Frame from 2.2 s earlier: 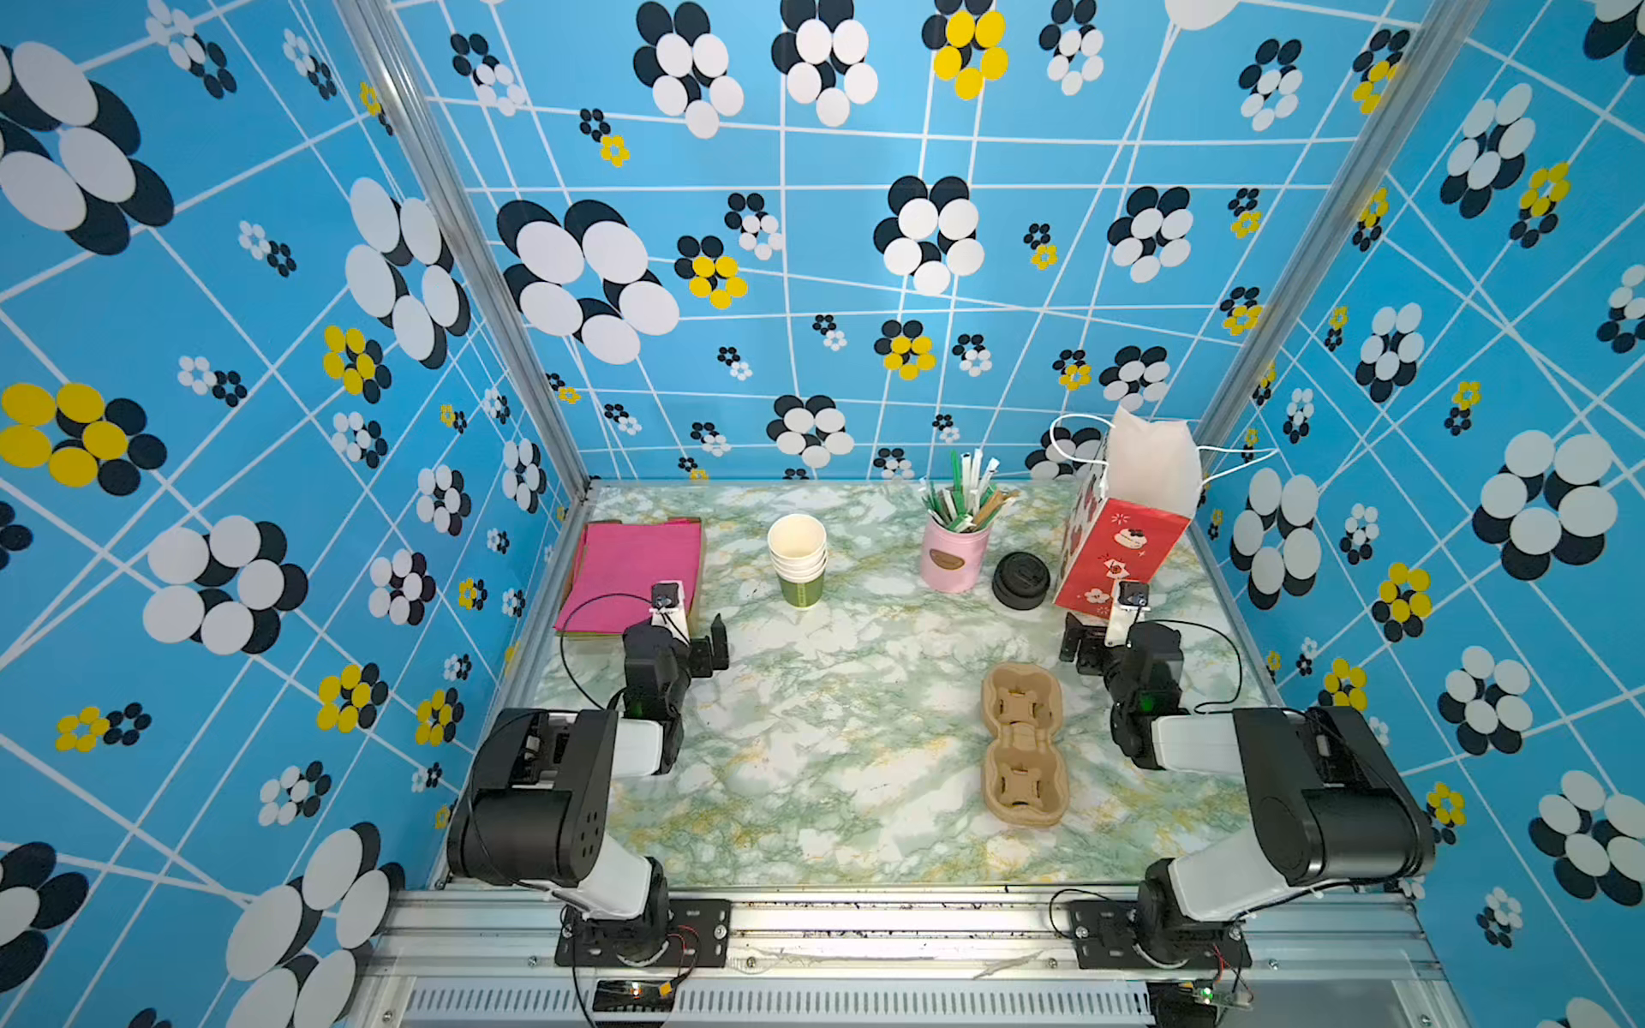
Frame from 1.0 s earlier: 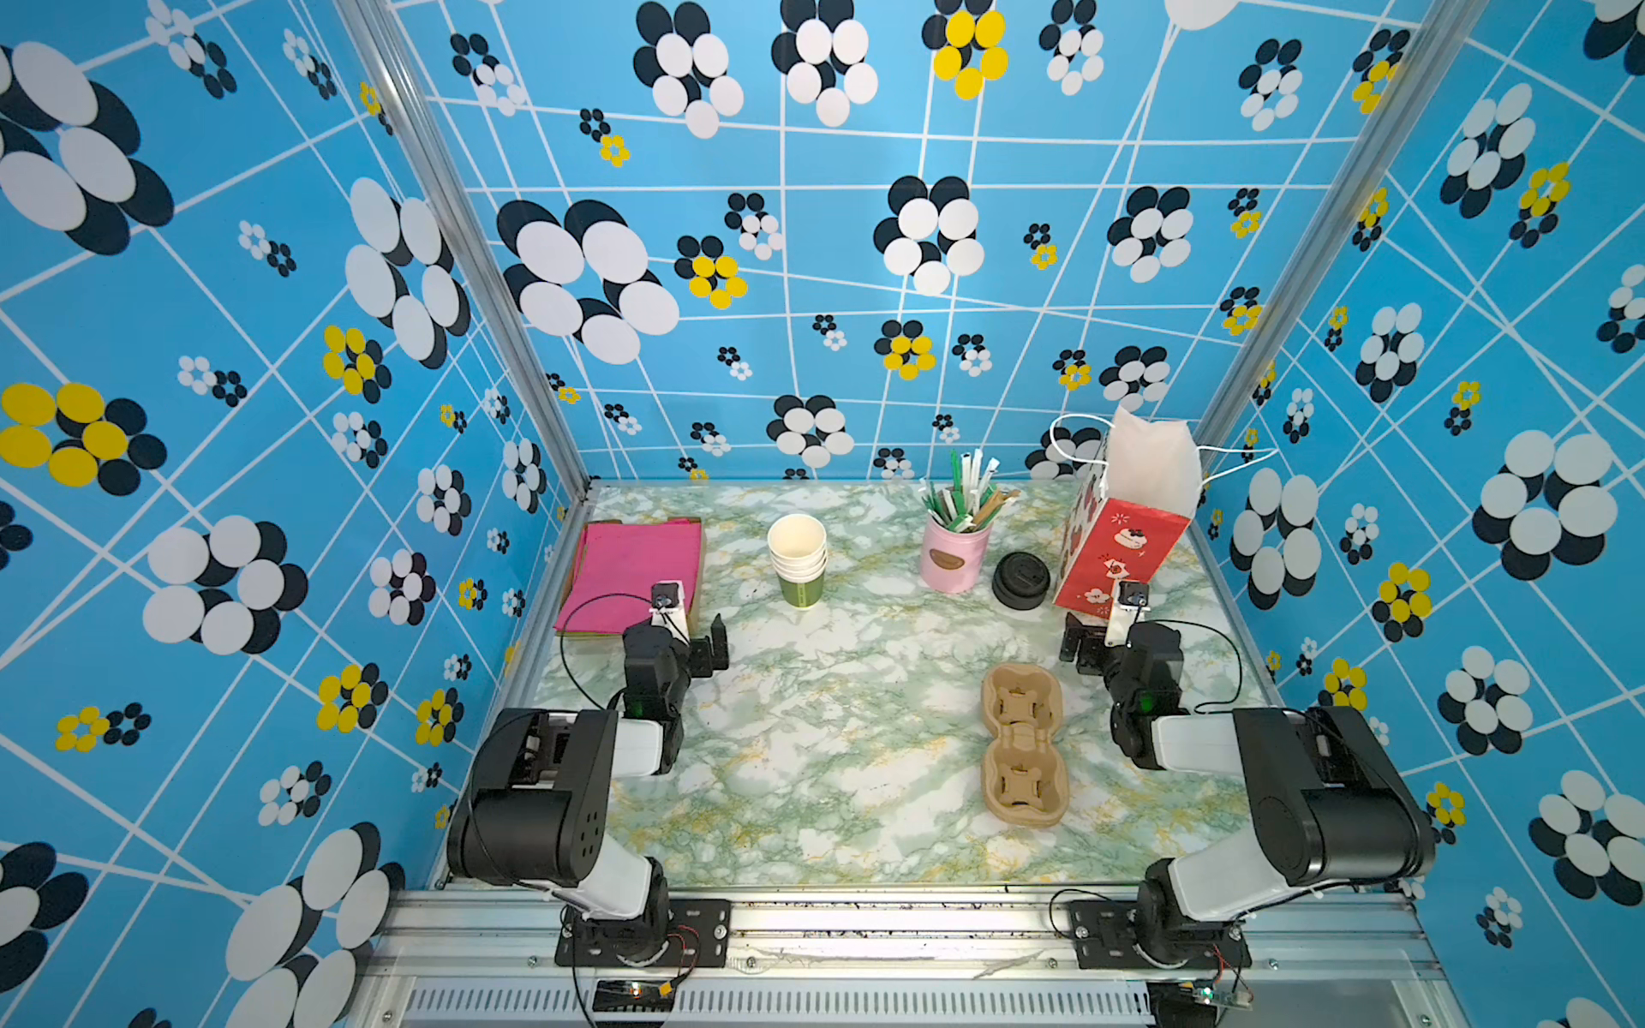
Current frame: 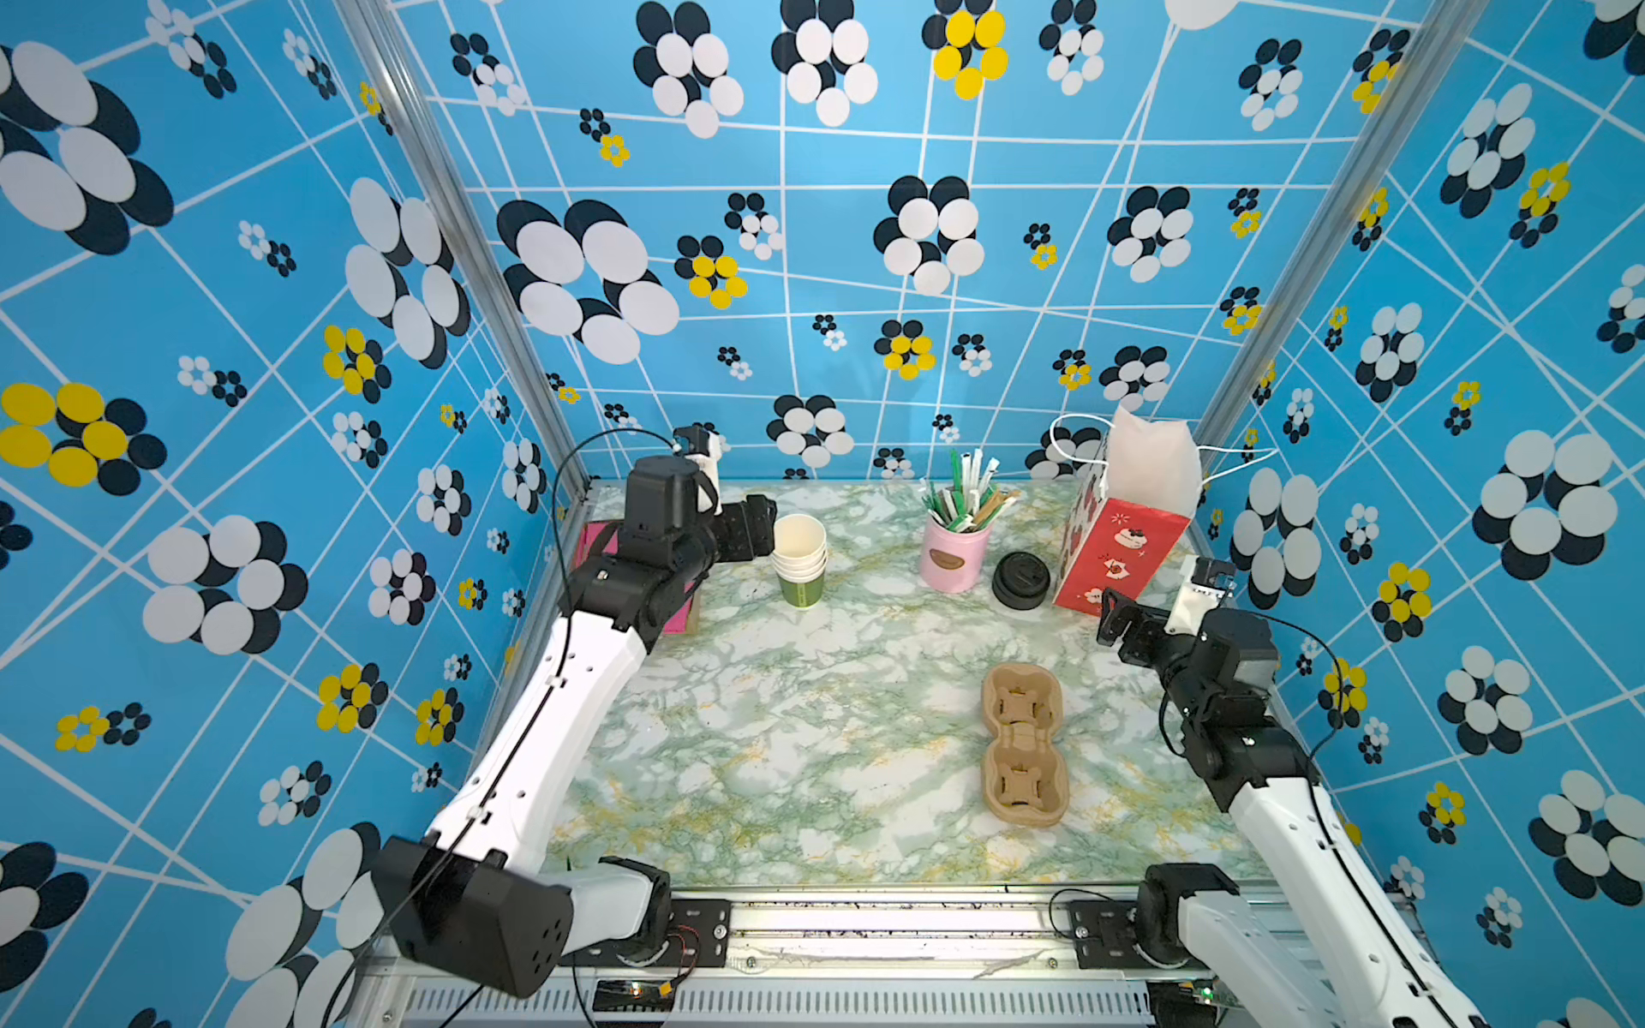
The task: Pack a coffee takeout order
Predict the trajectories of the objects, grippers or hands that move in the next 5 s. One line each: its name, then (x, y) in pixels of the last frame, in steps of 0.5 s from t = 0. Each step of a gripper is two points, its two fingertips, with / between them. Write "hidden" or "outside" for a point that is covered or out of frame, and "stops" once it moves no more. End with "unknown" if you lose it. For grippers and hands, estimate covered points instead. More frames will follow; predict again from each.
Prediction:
robot's left gripper: (719, 509)/(774, 504) (754, 540)/(791, 527) (760, 532)/(788, 520) (767, 543)/(782, 537) (772, 540)/(772, 540) (770, 543)/(770, 543) (761, 543)/(761, 543) stops
robot's right gripper: (1106, 592)/(1174, 607) (1090, 594)/(1154, 608) (1078, 601)/(1141, 612) (1066, 604)/(1128, 612) (1056, 607)/(1116, 612) (988, 606)/(1041, 613) (875, 582)/(928, 590) (835, 568)/(882, 590) (819, 555)/(864, 582) stops

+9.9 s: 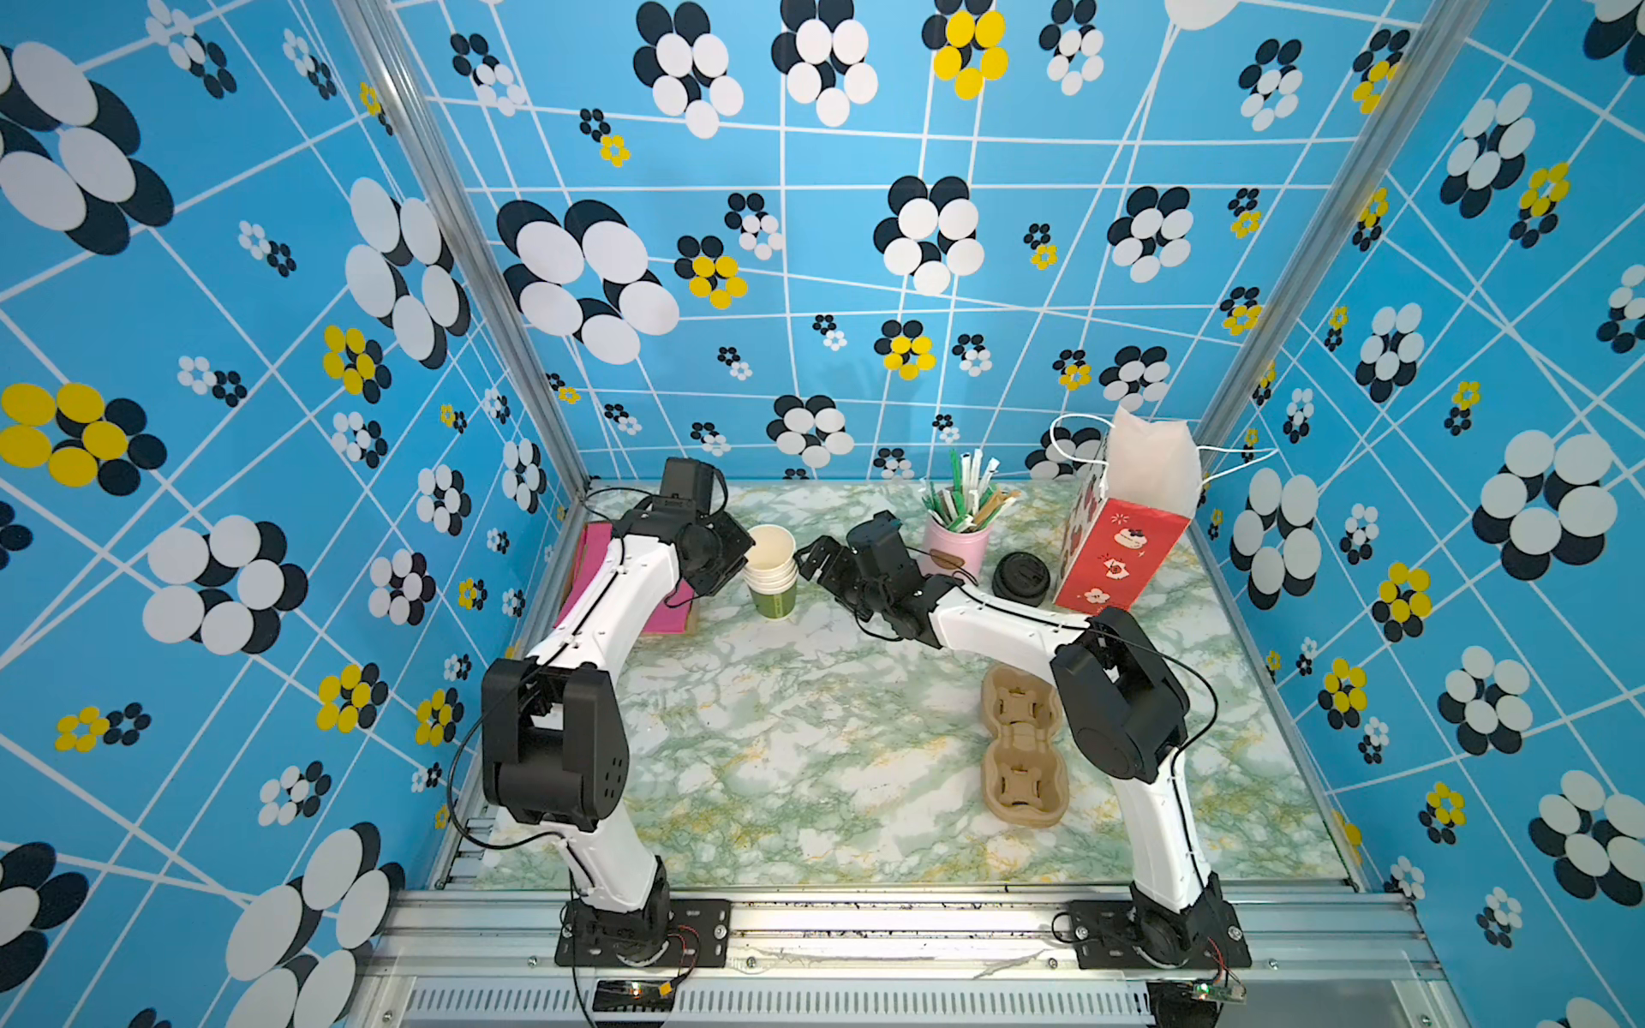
white paper cup: (771, 563) (771, 563) (769, 547) (759, 531) (766, 550) (787, 593) (820, 645) (852, 686) (859, 703) stops
robot's left gripper: (744, 555)/(744, 555) (746, 553)/(746, 553) (740, 543)/(740, 543) (729, 533)/(729, 533) (710, 503)/(710, 503) (719, 553)/(719, 553) (794, 647)/(794, 647) (830, 674)/(830, 674) (833, 692)/(833, 692) (824, 697)/(840, 693) (791, 662)/(842, 651)
robot's right gripper: (797, 555)/(837, 586) (799, 554)/(845, 579) (794, 559)/(844, 579) (792, 558)/(843, 576) (788, 546)/(840, 563) (823, 510)/(881, 519) (877, 528)/(942, 520) (902, 555)/(967, 543) (920, 563)/(985, 551) (924, 567)/(989, 552) (966, 581)/(1030, 563)

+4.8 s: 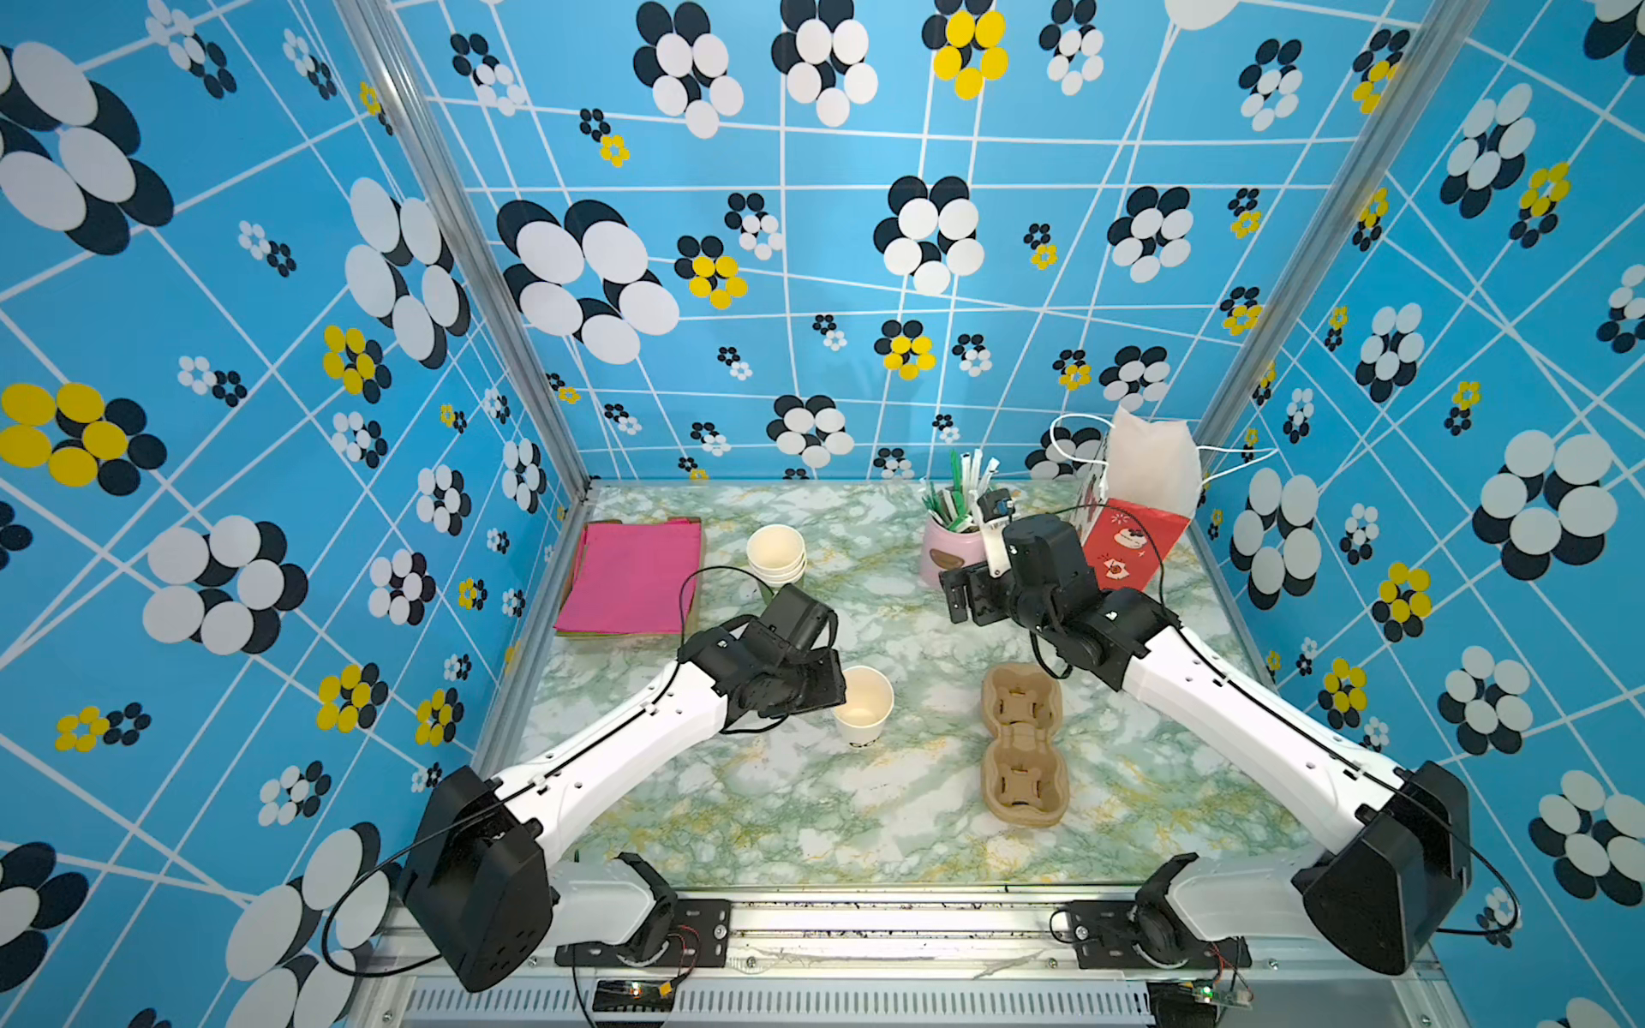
red and white paper bag: (1128, 519) (1130, 519) (1133, 519) (1139, 517) (1148, 517) (1158, 517) stops
robot's left gripper: (811, 687)/(847, 678) (782, 645)/(843, 630) (788, 642)/(847, 626) (788, 644)/(847, 627) (787, 646)/(846, 628) (780, 642)/(838, 625) (763, 632)/(822, 619) stops
robot's right gripper: (943, 577)/(1008, 557) (980, 590)/(1042, 576) (988, 583)/(1046, 575) (1010, 577)/(1069, 570) (1037, 584)/(1099, 579) (1028, 584)/(1089, 579) (1008, 563)/(1063, 561) (1003, 564)/(1054, 564) stops

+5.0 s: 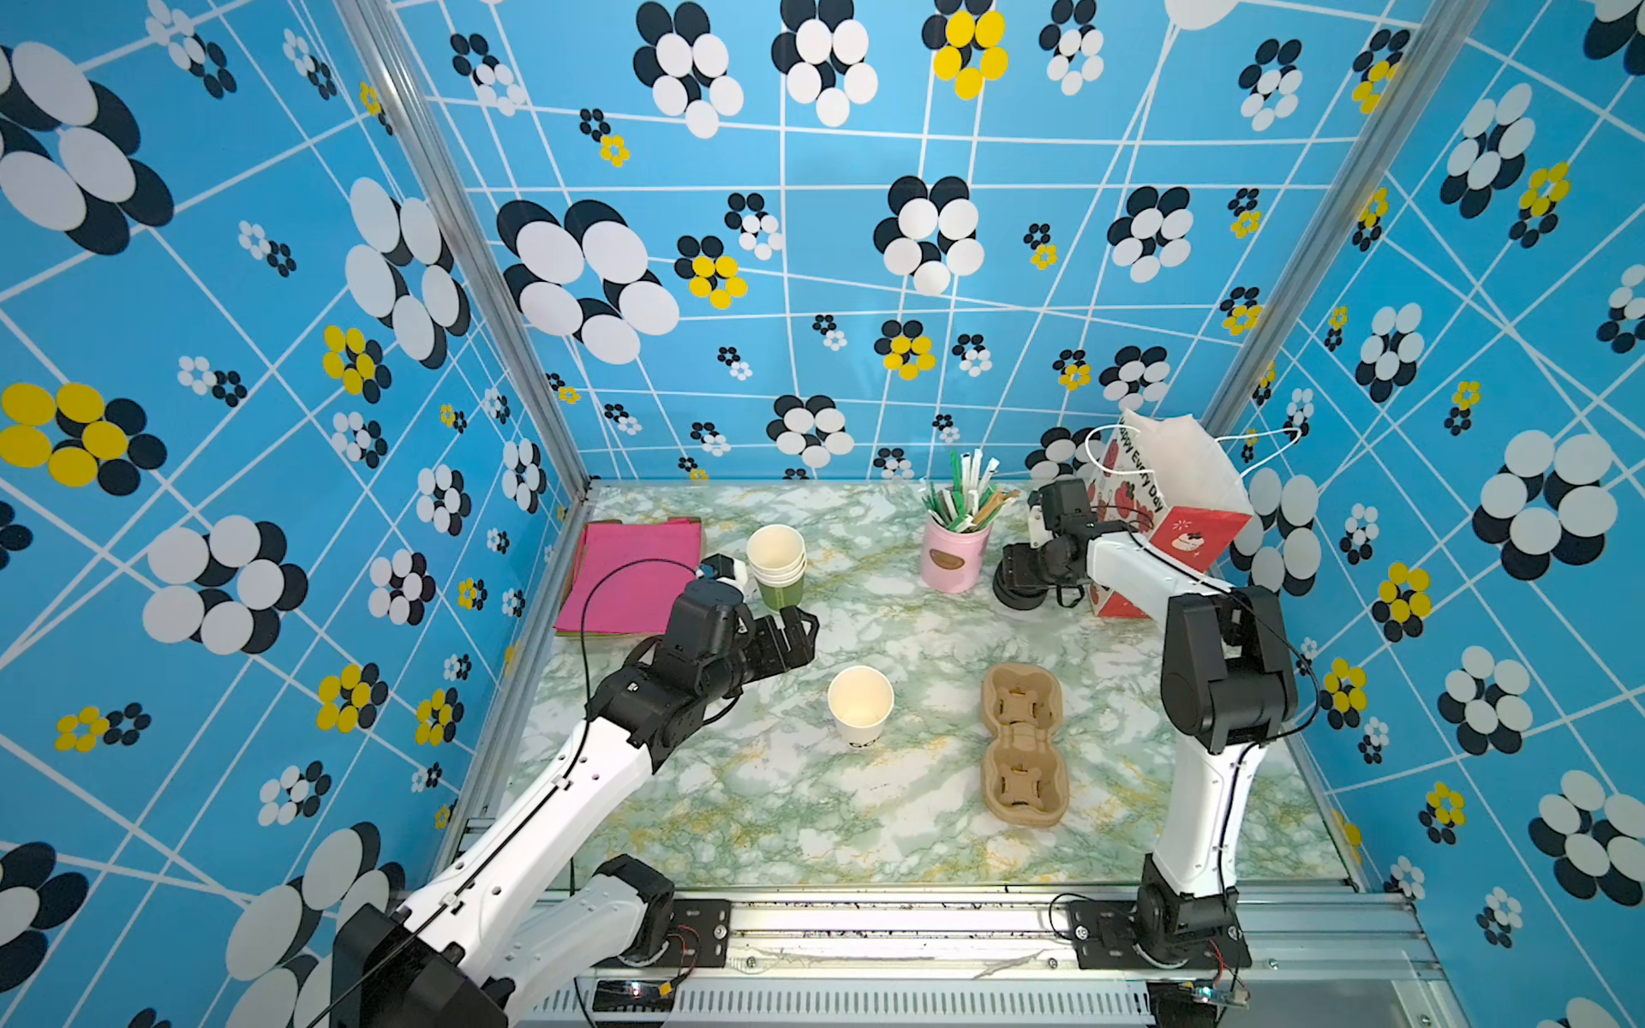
black cup lid: (1020, 576) (1027, 569) (1032, 572) (1021, 583) (996, 600) (947, 625) (903, 654) (876, 681) (863, 692) stops
robot's left gripper: (760, 635)/(816, 618) (759, 635)/(813, 617) (757, 635)/(811, 616) (755, 634)/(810, 616) (761, 630)/(819, 627) (772, 627)/(830, 639) (755, 624)/(814, 631) (739, 626)/(795, 627) (728, 630)/(785, 628) stops
robot's right gripper: (1004, 573)/(1045, 573) (1008, 565)/(1050, 566) (1014, 574)/(1057, 578) (1001, 579)/(1045, 584) (984, 596)/(1028, 599) (924, 626)/(964, 614) (888, 664)/(923, 641) (864, 696)/(896, 664) (852, 706)/(882, 670) stops

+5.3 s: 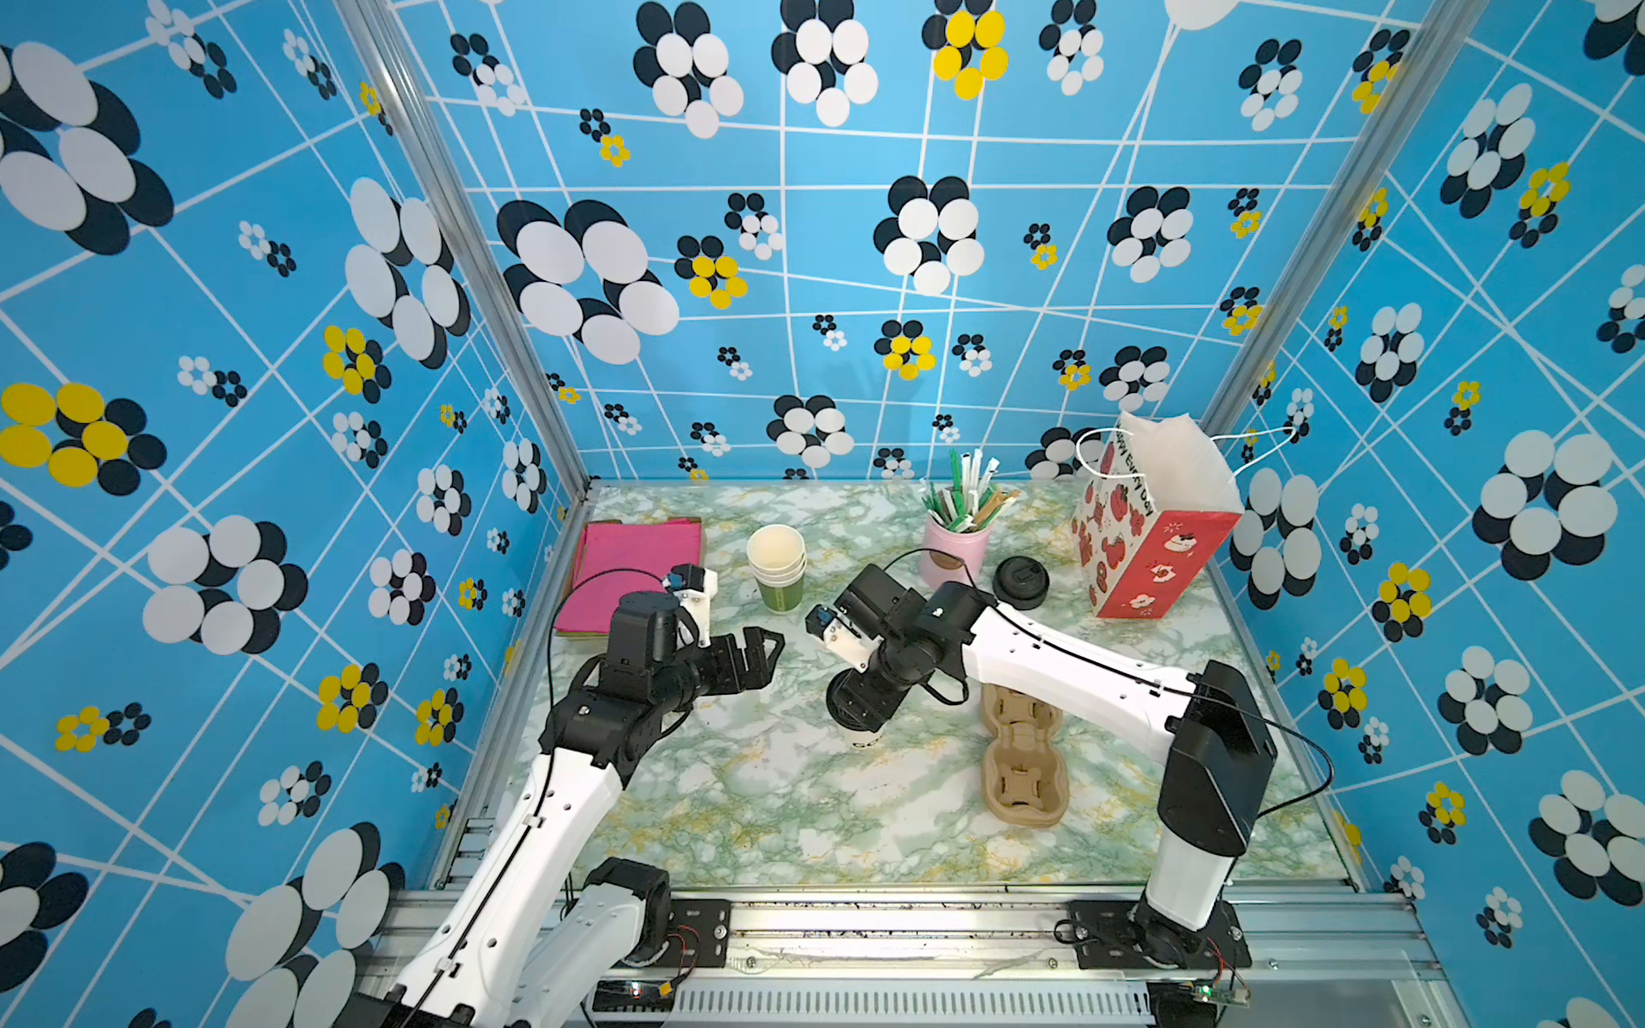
robot's left gripper: (725, 641)/(781, 636) (726, 643)/(782, 638) (726, 643)/(782, 638) (726, 644)/(782, 638) (727, 644)/(783, 639) (729, 640)/(783, 635) (730, 638)/(785, 632) (741, 646)/(791, 640) (786, 671)/(822, 662) (812, 688)/(844, 680) (814, 692)/(843, 689)

